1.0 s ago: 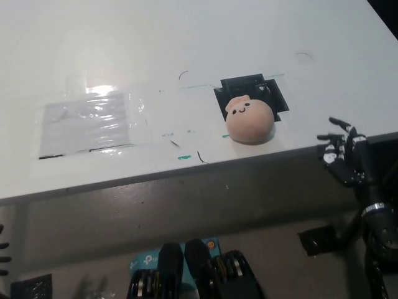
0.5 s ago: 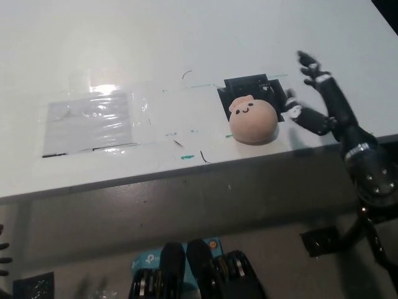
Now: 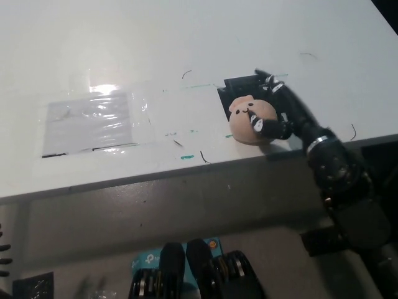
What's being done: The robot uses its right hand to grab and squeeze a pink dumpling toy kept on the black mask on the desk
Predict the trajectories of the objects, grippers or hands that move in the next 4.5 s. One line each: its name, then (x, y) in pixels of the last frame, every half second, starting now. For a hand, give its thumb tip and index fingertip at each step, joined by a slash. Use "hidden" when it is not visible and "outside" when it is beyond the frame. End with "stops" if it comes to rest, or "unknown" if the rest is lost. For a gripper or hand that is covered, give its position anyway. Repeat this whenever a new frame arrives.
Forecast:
pink dumpling plush toy: (252, 120) (245, 116) (219, 131) (229, 125) (245, 95) (248, 91) (250, 101) (253, 99) stops
right robot hand: (250, 112)/(256, 71) (229, 105)/(251, 90) (207, 115)/(210, 101) (217, 104)/(223, 97) (238, 70)/(241, 67) (241, 65)/(241, 63) (243, 86)/(245, 70) (227, 99)/(242, 57) (230, 94)/(249, 41) (292, 120)/(297, 81)
left robot hand: (0, 227)/(0, 226) (0, 227)/(4, 227) (0, 219)/(9, 219) (0, 219)/(9, 219) (0, 218)/(7, 217) (0, 216)/(6, 214) (0, 215)/(6, 213) (0, 216)/(5, 214) stops

